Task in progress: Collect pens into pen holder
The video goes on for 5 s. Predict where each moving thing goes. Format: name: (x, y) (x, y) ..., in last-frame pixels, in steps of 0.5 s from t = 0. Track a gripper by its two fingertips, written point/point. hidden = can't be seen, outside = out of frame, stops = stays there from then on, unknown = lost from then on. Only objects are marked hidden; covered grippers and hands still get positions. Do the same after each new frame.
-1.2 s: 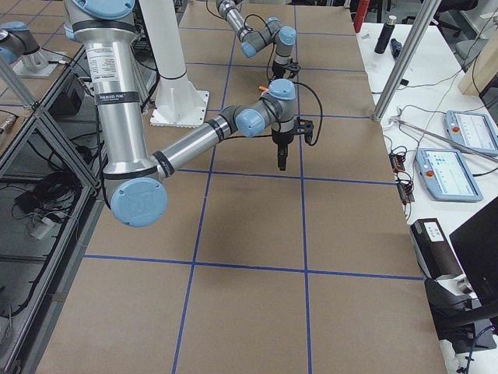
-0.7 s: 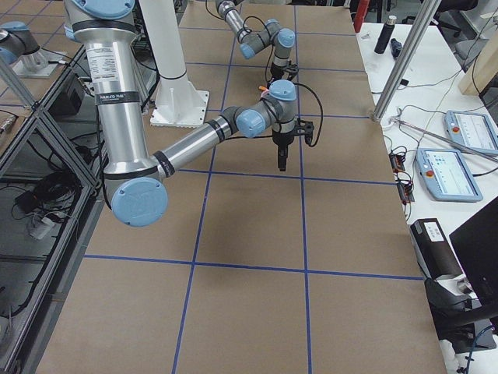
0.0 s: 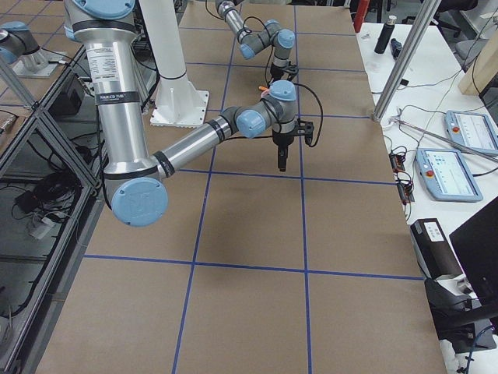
orange pen: (272, 90) (277, 83) (282, 76) (285, 71) (282, 73) (279, 75) (277, 78) (275, 82) (273, 86) (271, 98) (271, 101)
robot's left gripper: (272, 92)/(270, 95) (274, 90)/(272, 92) (284, 78)/(283, 80) (288, 70)/(287, 72) (285, 65)/(284, 66) (280, 73)/(278, 75) (280, 79)/(279, 81) (278, 83)/(277, 85) (276, 85)/(275, 87) (277, 83)/(273, 89) (278, 71)/(273, 79)

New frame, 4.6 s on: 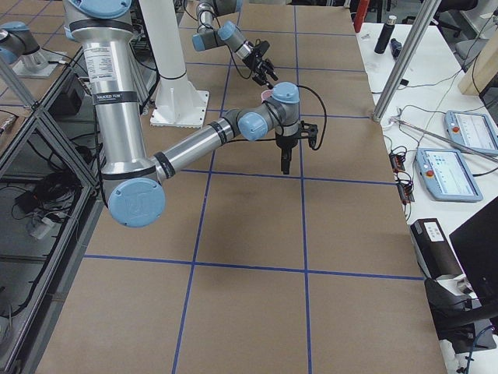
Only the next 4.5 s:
robot's left gripper: (277, 81)/(273, 89) (279, 68)/(275, 75) (287, 52)/(283, 59) (290, 29)/(287, 35) (287, 13)/(285, 18) (288, 1)/(286, 6) outside/(284, 4) stops
robot's right gripper: (288, 156)/(287, 174) (292, 162)/(291, 180) (300, 178)/(300, 197) (307, 204)/(309, 227) (304, 224)/(306, 251) (305, 233)/(308, 261) (305, 237)/(309, 265) (304, 239)/(307, 266) stops

